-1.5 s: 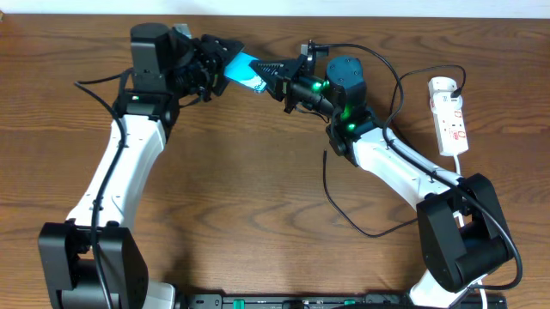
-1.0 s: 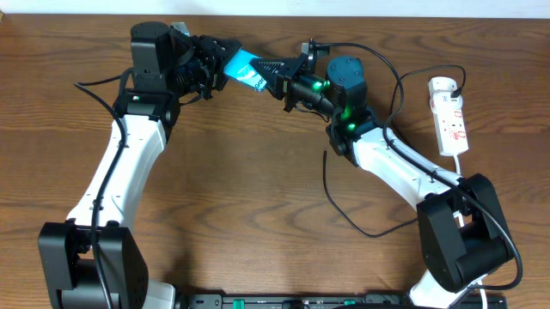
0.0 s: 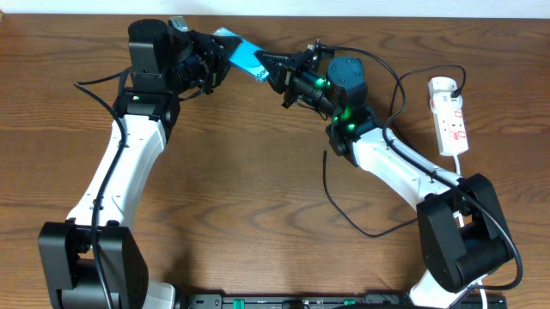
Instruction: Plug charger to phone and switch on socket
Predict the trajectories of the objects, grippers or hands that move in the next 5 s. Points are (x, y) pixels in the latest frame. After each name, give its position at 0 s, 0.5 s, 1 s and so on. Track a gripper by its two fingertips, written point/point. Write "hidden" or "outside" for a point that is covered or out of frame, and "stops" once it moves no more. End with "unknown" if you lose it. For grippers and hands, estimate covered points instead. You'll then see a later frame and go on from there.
blue Galaxy S25 phone: (240, 54) (238, 53) (236, 53) (235, 52) (237, 53) (240, 53) (217, 54) (213, 77) (221, 96) (242, 109) (250, 106)
robot's left gripper: (240, 46)/(241, 40) (239, 44)/(240, 41) (238, 44)/(238, 41) (237, 43)/(237, 42) (237, 43)/(237, 42) (238, 43)/(239, 42) (211, 44)/(211, 43) (212, 67)/(213, 66) (222, 86)/(222, 85) (254, 105)/(254, 105) (255, 95)/(255, 95)
robot's right gripper: (258, 56)/(258, 56) (256, 56)/(256, 56) (255, 56)/(255, 56) (253, 56)/(253, 56) (252, 55)/(252, 59) (248, 46)/(245, 75) (263, 44)/(268, 73) (280, 97)/(302, 114) (311, 125)/(347, 132) (321, 138)/(362, 139) (309, 148)/(348, 148)

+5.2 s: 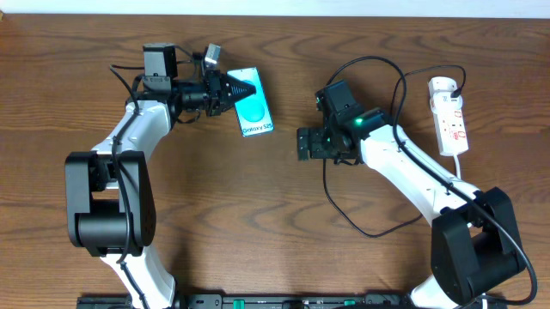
blue Galaxy S25 phone: (250, 101) (250, 92) (250, 87) stops
robot's left gripper: (255, 90)/(255, 89) (255, 78)/(255, 77) stops
robot's right gripper: (298, 148)/(337, 148) (293, 154)/(331, 154) (305, 154)/(341, 159) (307, 162)/(336, 168) (309, 160)/(334, 165) (316, 158)/(330, 162) (319, 159)/(328, 161) (321, 159)/(325, 160) stops

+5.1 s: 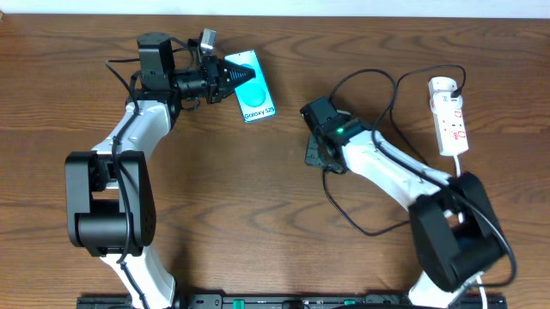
black charging cable: (395, 163) (396, 164) (395, 166) (389, 165) (398, 167) (407, 169) stops
robot's right gripper: (323, 156)/(323, 156) (322, 160)/(322, 160) (318, 181)/(318, 181) (307, 185)/(307, 185) (333, 180)/(333, 180) (361, 178)/(361, 178) (359, 188)/(359, 188) (357, 186)/(357, 186) (355, 182)/(355, 182) stops

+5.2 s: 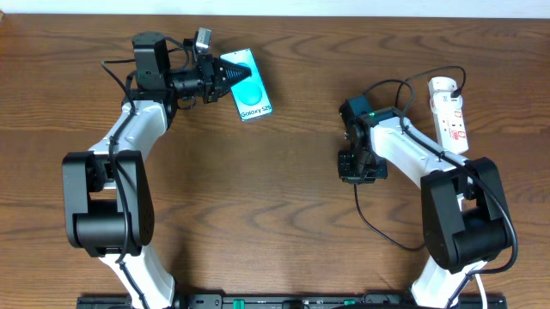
blue Galaxy S25 phone: (247, 85) (247, 85) (247, 85) (247, 85) (247, 85) (246, 76) (245, 61) (245, 56) stops
black charging cable: (407, 169) (407, 169) (407, 169) (400, 165) (383, 159) (372, 155) (364, 150) (357, 142) (351, 135) stops
robot's left gripper: (251, 74)/(251, 73) (251, 74)/(251, 73) (251, 74)/(251, 73) (251, 74)/(251, 73) (251, 74)/(251, 73) (251, 68)/(251, 67) (250, 45)/(250, 45) (250, 44)/(250, 44) stops
robot's right gripper: (352, 181)/(356, 181) (352, 181)/(355, 181) (353, 180)/(353, 180) (328, 168)/(328, 168) (296, 166)/(296, 166) (288, 164)/(288, 164) (283, 150)/(283, 150) (277, 131)/(277, 131) (264, 117)/(264, 117) (263, 114)/(263, 114) (263, 113)/(263, 113)

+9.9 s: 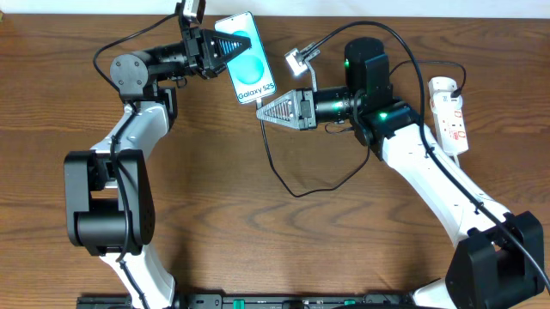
blue Galaxy S25 phone: (246, 58) (246, 58) (246, 59) (246, 59) (245, 58) (243, 54) (243, 53) (243, 53) (247, 59) (251, 70) (251, 71)
robot's left gripper: (253, 49)/(252, 48) (252, 48)/(252, 48) (253, 51)/(253, 51) (253, 51)/(253, 51) (251, 49)/(251, 48) (249, 45)/(249, 44) (249, 45)/(249, 44) (249, 44)/(249, 44) (249, 45)/(249, 45) (258, 62)/(257, 62) (258, 63)/(258, 63)
robot's right gripper: (259, 112)/(259, 112) (262, 110)/(262, 110) (265, 104)/(265, 104) (265, 104)/(265, 104) (264, 101)/(264, 101) (263, 96)/(263, 96) (263, 96)/(263, 96) (263, 94)/(264, 94) (261, 94)/(265, 95) (262, 85)/(268, 85) (261, 83)/(273, 83)

